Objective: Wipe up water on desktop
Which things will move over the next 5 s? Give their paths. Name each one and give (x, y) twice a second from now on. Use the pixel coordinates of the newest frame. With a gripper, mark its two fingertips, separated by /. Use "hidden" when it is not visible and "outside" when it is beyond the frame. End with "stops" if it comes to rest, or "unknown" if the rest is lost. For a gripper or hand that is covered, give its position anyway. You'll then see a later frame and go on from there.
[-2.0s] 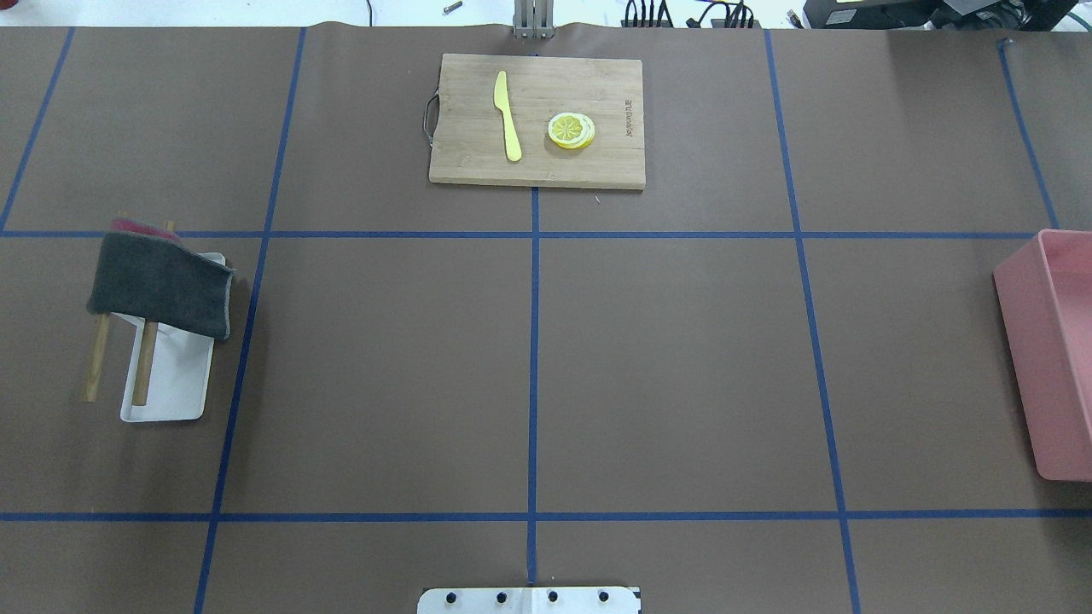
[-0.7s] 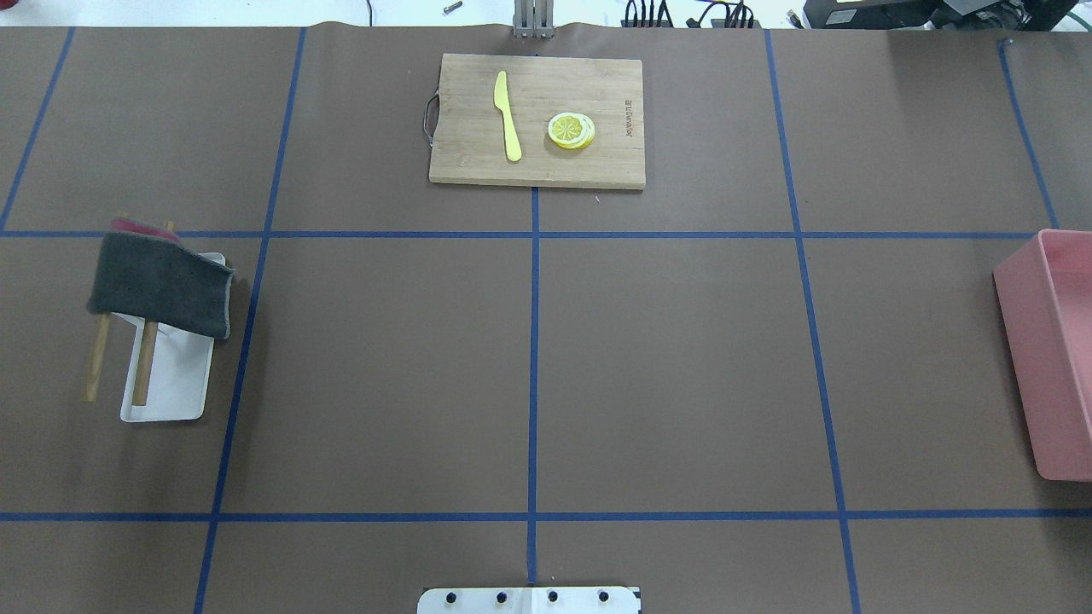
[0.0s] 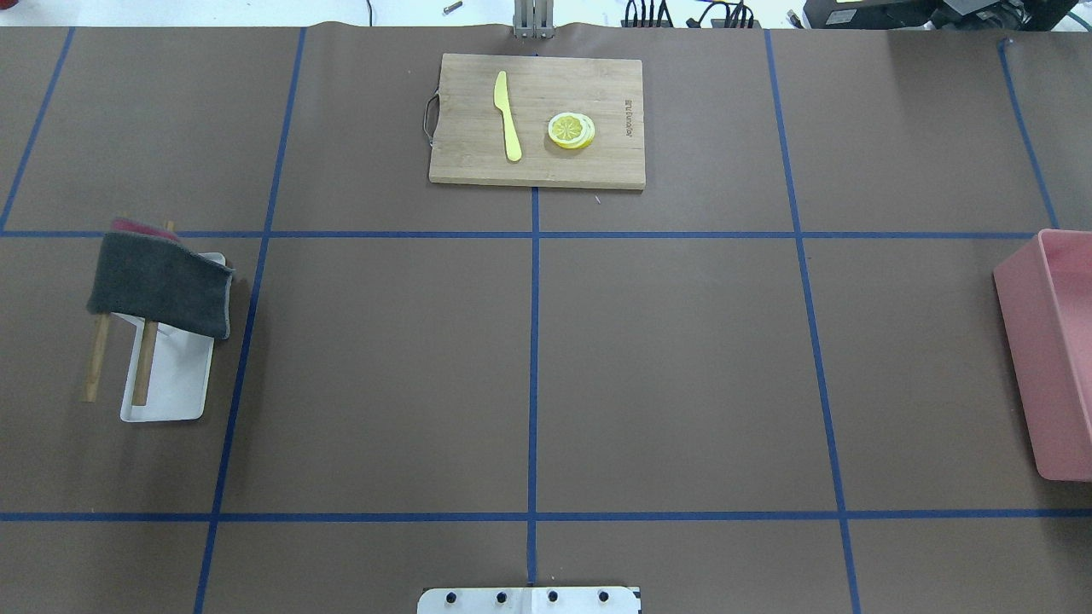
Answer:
robot's left gripper: outside outside outside outside outside outside outside (22, 265)/(81, 236) (62, 275)/(118, 249) (80, 272)/(122, 253) (100, 267)/(118, 259)

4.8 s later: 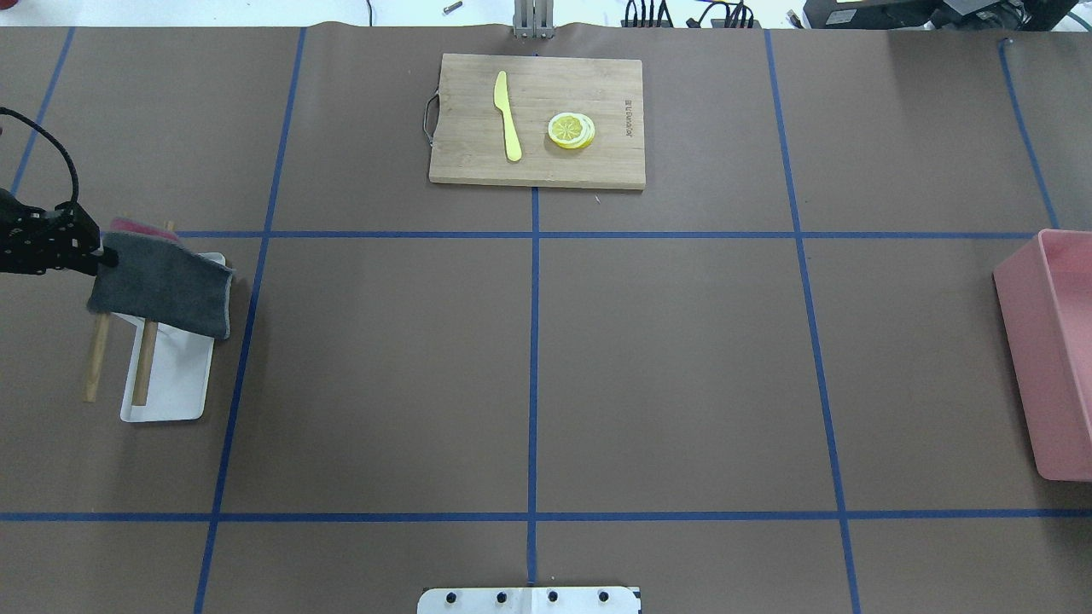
dark grey cloth: (160, 281) (154, 277) (147, 273) (140, 268) (76, 231) (82, 176) (168, 136) (325, 172) (435, 212) (513, 225) (576, 235)
robot's left gripper: (94, 269)/(118, 258) (102, 266)/(117, 259) (109, 265)/(111, 265) (86, 252)/(87, 251) (6, 204)/(7, 203) (31, 133)/(32, 131) (135, 88)/(136, 87) (297, 129)/(298, 127) (408, 166)/(409, 164) (491, 178)/(492, 177) (549, 186)/(549, 184)
robot's right gripper: outside outside outside outside outside outside outside (951, 192)/(993, 158) (755, 225)/(797, 184) (661, 262)/(704, 214) (625, 294)/(669, 242)

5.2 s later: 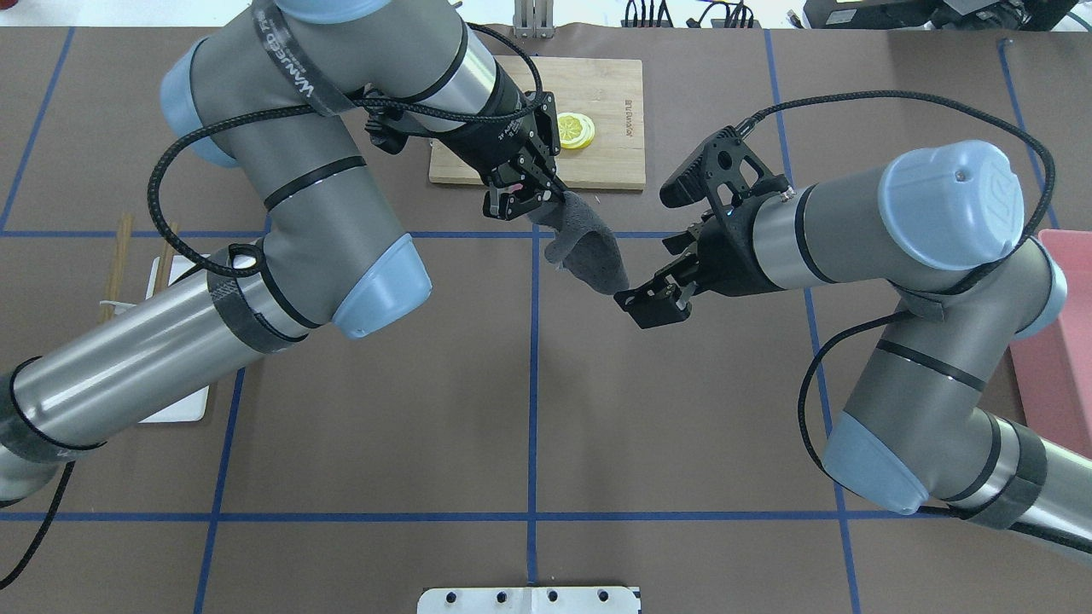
dark grey cloth: (585, 244) (607, 273) (616, 285) (625, 293) (623, 292) (620, 292) (619, 293) (663, 270) (723, 247) (821, 241) (903, 246)
robot's left gripper: (559, 196)/(560, 195) (585, 227)/(586, 225) (590, 237)/(591, 235) (599, 249)/(600, 247) (596, 252)/(596, 251) (590, 255)/(591, 253) (588, 254)/(589, 252) (542, 256)/(568, 208) (427, 220)/(477, 154) (301, 182)/(366, 129) (223, 172)/(297, 134)
robot's right gripper: (621, 300)/(665, 248) (618, 305)/(662, 253) (621, 296)/(646, 266) (624, 291)/(640, 272) (627, 288)/(639, 275) (632, 286)/(638, 279) (634, 284)/(635, 283) (648, 268)/(649, 267) (736, 223)/(738, 223) (858, 205)/(859, 204) (919, 221)/(921, 220)

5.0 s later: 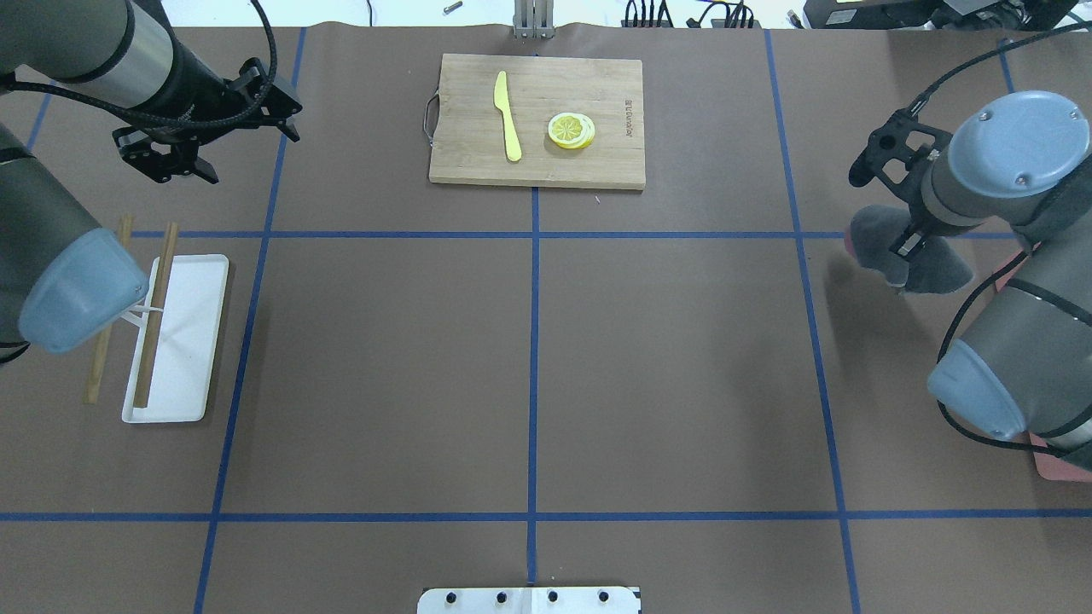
dark grey cloth: (904, 251) (864, 300) (835, 345) (785, 412) (755, 437) (776, 399) (833, 348) (848, 344) (863, 341) (877, 340) (863, 423)
robot's left gripper: (217, 172)/(292, 135) (107, 156)/(195, 137) (27, 125)/(122, 121) outside/(85, 107) outside/(32, 140) outside outside outside outside outside outside
robot's right gripper: (916, 226)/(918, 225) (877, 281)/(878, 280) (827, 342)/(828, 341) (766, 425)/(768, 424) (745, 438)/(746, 437) (787, 372)/(789, 371) (860, 309)/(861, 308) (909, 248)/(911, 247) (897, 257)/(898, 256) (892, 342)/(894, 341) (880, 427)/(881, 426)

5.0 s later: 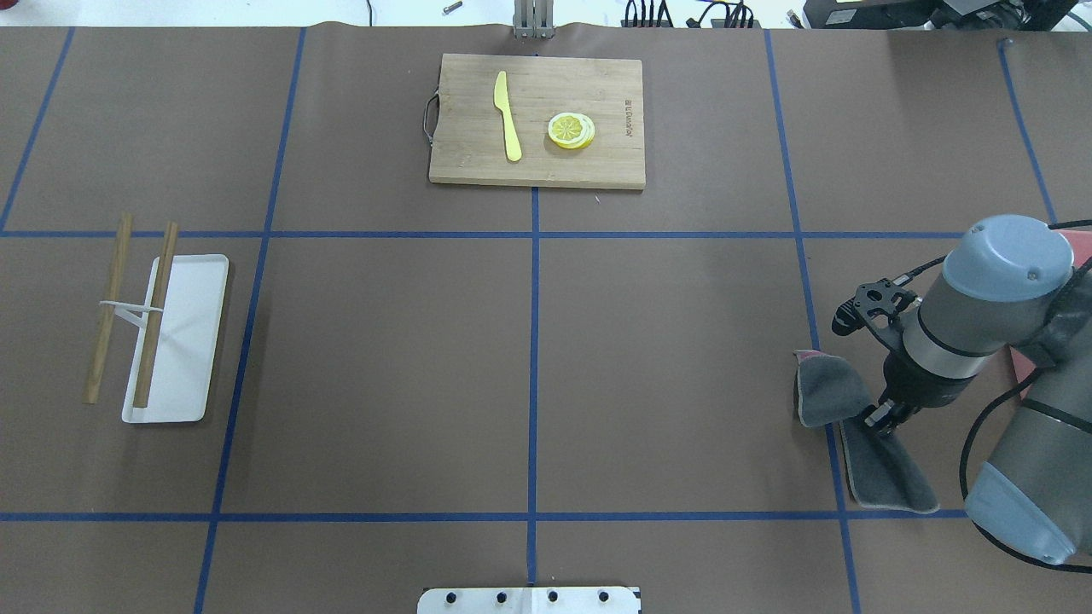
dark grey cloth: (862, 430) (862, 378) (863, 326) (880, 256) (902, 181) (964, 195) (1036, 231) (1088, 267) (1084, 302) (1081, 336) (1080, 345)
robot's right gripper: (878, 429)/(879, 429) (875, 390)/(877, 389) (893, 307)/(895, 306) (872, 227)/(873, 226) (914, 150)/(916, 150) (1053, 133)/(1055, 133) outside outside outside outside outside

